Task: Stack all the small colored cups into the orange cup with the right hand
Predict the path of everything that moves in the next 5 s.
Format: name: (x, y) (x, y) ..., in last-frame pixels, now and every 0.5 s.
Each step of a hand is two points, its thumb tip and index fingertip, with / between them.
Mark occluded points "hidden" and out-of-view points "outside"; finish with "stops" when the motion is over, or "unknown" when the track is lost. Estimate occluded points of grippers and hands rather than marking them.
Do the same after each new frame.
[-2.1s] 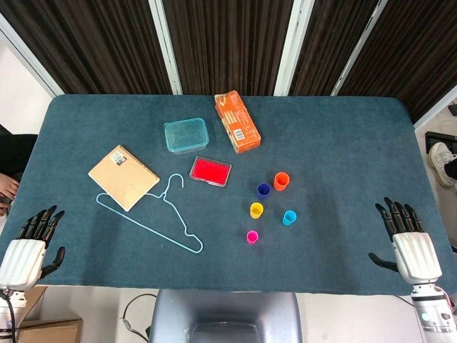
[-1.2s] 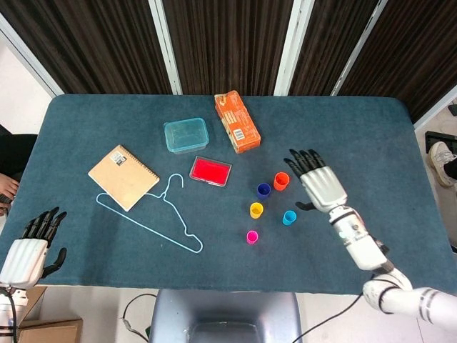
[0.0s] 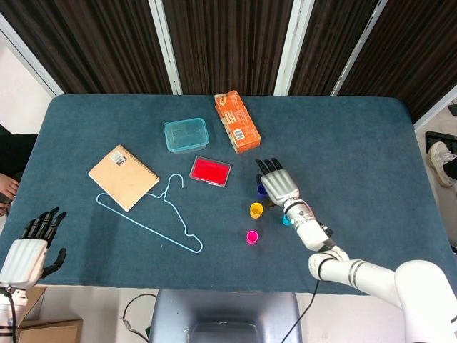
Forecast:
dark blue cup: (264, 191) (271, 174) (280, 174) (282, 178) (281, 180) (281, 180) hidden (281, 180) (281, 180) hidden (281, 180)
yellow cup: (256, 210) (256, 210) (256, 210) (256, 210) (256, 210) (256, 208) (257, 196) (280, 176) (283, 177) hidden (282, 179)
right robot hand: (267, 200)/(258, 180) (271, 183)/(267, 164) (280, 182)/(278, 165) (273, 200)/(266, 180) (257, 224)/(242, 200) (260, 216)/(251, 199) (259, 204)/(255, 187) (281, 183)/(280, 167) (285, 184)/(283, 167) (275, 210)/(262, 178) (289, 226)/(275, 200)

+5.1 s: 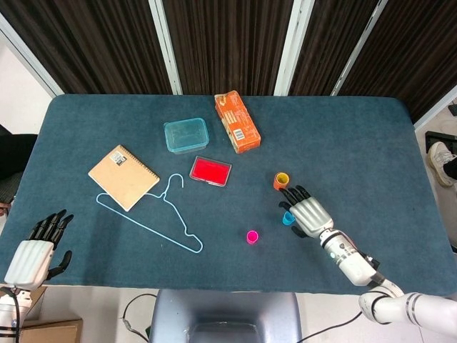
light blue cup: (289, 218) (290, 216) (289, 197) (285, 171) (283, 177) stops
pink cup: (252, 237) (252, 237) (252, 237) (252, 237) (252, 237) (252, 237) (252, 237) (252, 236) (261, 217) (283, 176) (283, 177)
right robot hand: (293, 228)/(280, 205) (292, 223)/(284, 208) (291, 205)/(286, 189) (286, 179)/(284, 163) (284, 185)/(281, 169) (262, 218)/(248, 186) (259, 246)/(244, 224) (255, 243)/(246, 227) (263, 224)/(258, 208) (283, 183)/(283, 167) (313, 209)/(314, 183)

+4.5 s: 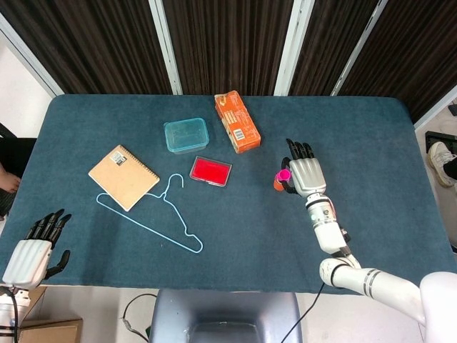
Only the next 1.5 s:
right robot hand: (283, 183)/(283, 167) (313, 209)/(314, 183) (342, 235)/(345, 199) (360, 251)/(363, 209)

